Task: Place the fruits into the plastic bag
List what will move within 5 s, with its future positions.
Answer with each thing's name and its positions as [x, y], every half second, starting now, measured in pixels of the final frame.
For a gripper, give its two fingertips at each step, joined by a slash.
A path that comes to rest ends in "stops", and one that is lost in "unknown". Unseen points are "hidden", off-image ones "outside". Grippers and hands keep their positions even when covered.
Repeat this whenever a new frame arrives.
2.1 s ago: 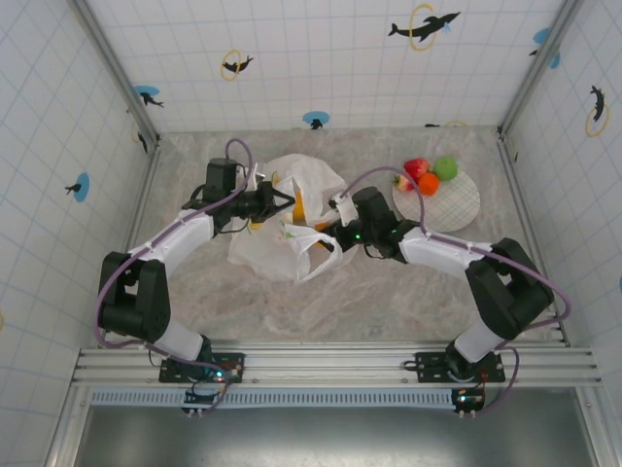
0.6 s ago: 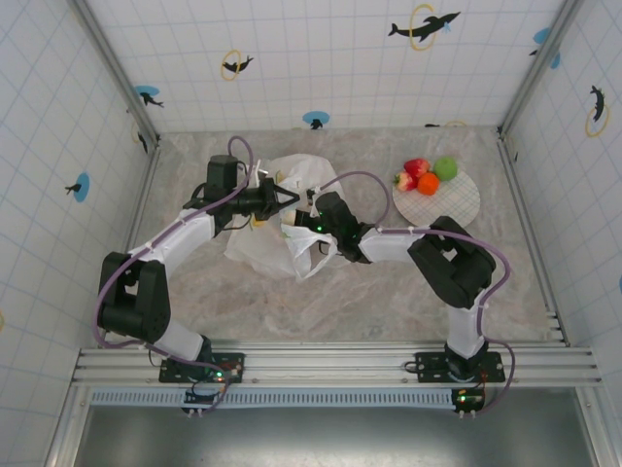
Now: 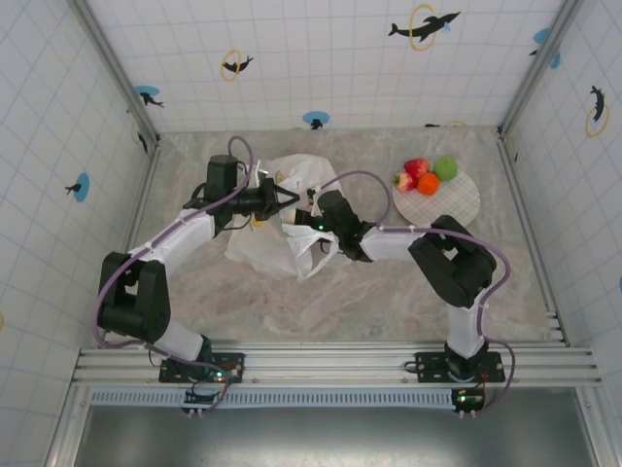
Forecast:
white plastic bag: [284, 218] [286, 218] [287, 217] [290, 217] [291, 217] [292, 215] [294, 212] [297, 214] stops
robot's left gripper: [299, 198]/[299, 198] [298, 198]/[298, 198] [293, 196]/[293, 196] [289, 196]/[289, 196] [289, 197]/[289, 197] [288, 197]/[288, 197] [275, 188]/[275, 188] [277, 195]/[277, 195] stops
robot's right gripper: [274, 220]/[296, 225] [276, 228]/[299, 229] [296, 236]/[320, 231] [322, 232]/[346, 223] [349, 235]/[373, 234] [350, 231]/[351, 232] [336, 219]/[336, 219] [343, 217]/[368, 214] [411, 169]/[440, 177] [420, 170]/[447, 179] [419, 177]/[442, 185]

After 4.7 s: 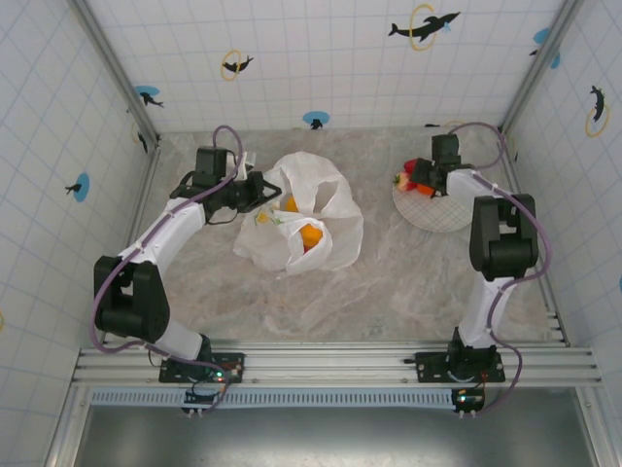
red-orange tangerine: [428, 184] [428, 184] [432, 185] [400, 211] [337, 239] [310, 236] [305, 234] hidden hidden hidden hidden
robot's right gripper: [418, 172]/[444, 180] [421, 180]/[441, 187] [429, 181]/[444, 186] [389, 211]/[404, 209] [335, 248]/[348, 240] [296, 229]/[308, 223] [276, 239]/[288, 234] [268, 242]/[283, 236] [272, 238]/[287, 233] [286, 224]/[302, 217] [334, 210]/[357, 200]

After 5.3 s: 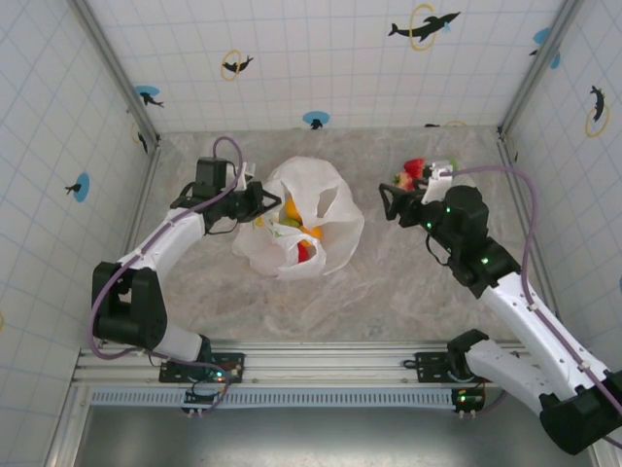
small strawberry: [405, 181] [405, 181] [405, 181] [406, 184] [406, 184] [405, 186] [404, 189] [403, 192] [406, 188] [368, 202] [331, 216]
robot's right gripper: [381, 187]/[411, 182] [415, 184]/[446, 190] [405, 174]/[431, 185] [392, 164]/[418, 171] [389, 169]/[414, 171] [388, 177]/[413, 176] [389, 184]/[413, 182] [392, 189]/[411, 187] [398, 183]/[416, 181] [353, 214]/[370, 207] [315, 244]/[329, 235]

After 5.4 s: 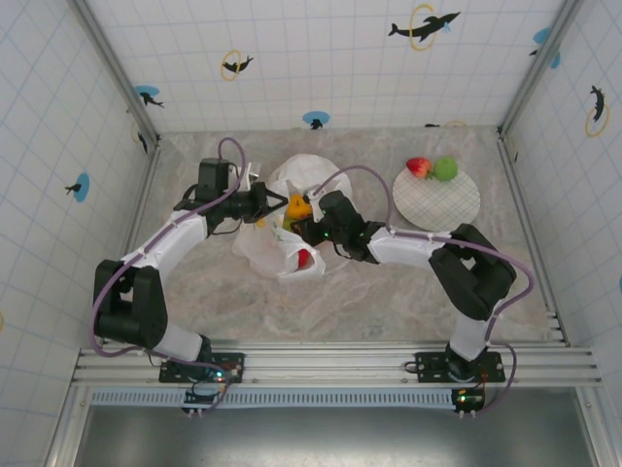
small strawberry: [300, 228] hidden [294, 214] stops
green apple: [445, 168] [445, 168] [445, 168] [445, 168] [445, 168] [445, 168] [445, 168] [445, 168] [444, 170] [450, 176] [427, 187]
robot's right gripper: [292, 225]/[307, 218] [281, 211]/[299, 209] [274, 213]/[300, 207] [280, 218]/[306, 208] [304, 235]/[328, 218] [356, 198]/[383, 186] [438, 173]/[469, 188] [437, 156]/[461, 172] [437, 156]/[459, 170] [443, 164]/[460, 175] [435, 171]/[453, 180]

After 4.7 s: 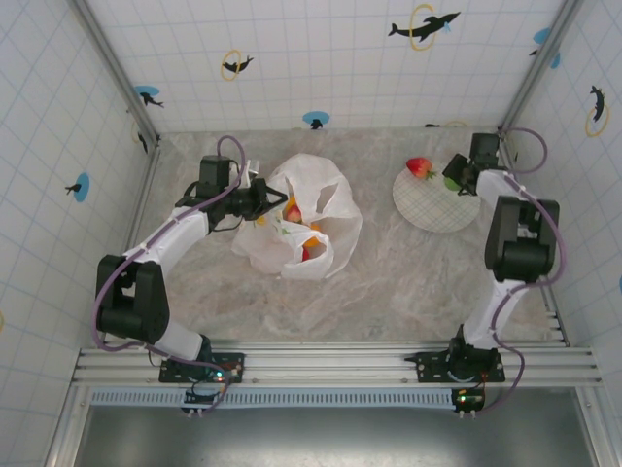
small strawberry: [294, 213] [294, 213] [295, 210] [296, 207] [297, 204] hidden hidden hidden [310, 208] stops
green apple: [455, 179] [408, 193] [369, 202] [330, 211] [291, 221] hidden hidden hidden [294, 223] [293, 220] hidden
robot's right gripper: [449, 167]/[466, 179] [402, 185]/[421, 187] [329, 238]/[345, 227] [300, 235]/[316, 226] [276, 216]/[293, 212] [269, 216]/[290, 213] [268, 217]/[292, 213] [275, 218]/[300, 213] [292, 230]/[312, 221] [320, 215]/[341, 204] [381, 174]/[409, 174]

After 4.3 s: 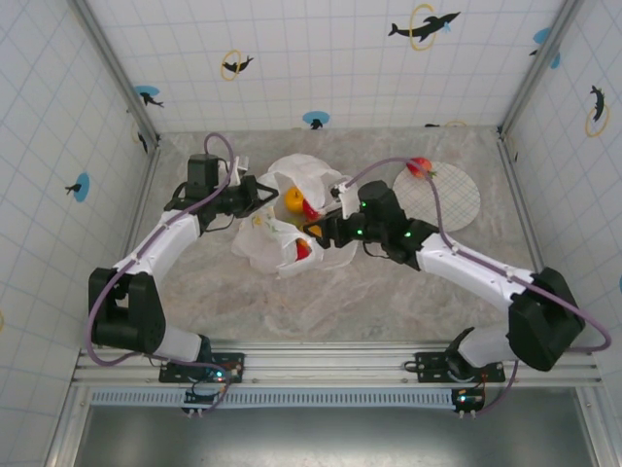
large strawberry: [420, 167] [420, 167] [420, 167] [420, 167] hidden hidden hidden [407, 176] [355, 214] [324, 221] [299, 214]
robot's right gripper: [305, 228]/[325, 217] [355, 188]/[379, 182] [406, 173]/[440, 173] [414, 178]/[447, 173] [408, 168]/[437, 159] [406, 169]/[427, 161] [408, 172]/[426, 165] [398, 173]/[418, 167] [339, 237]/[354, 220] [314, 249]/[327, 233] [290, 221]/[307, 209]

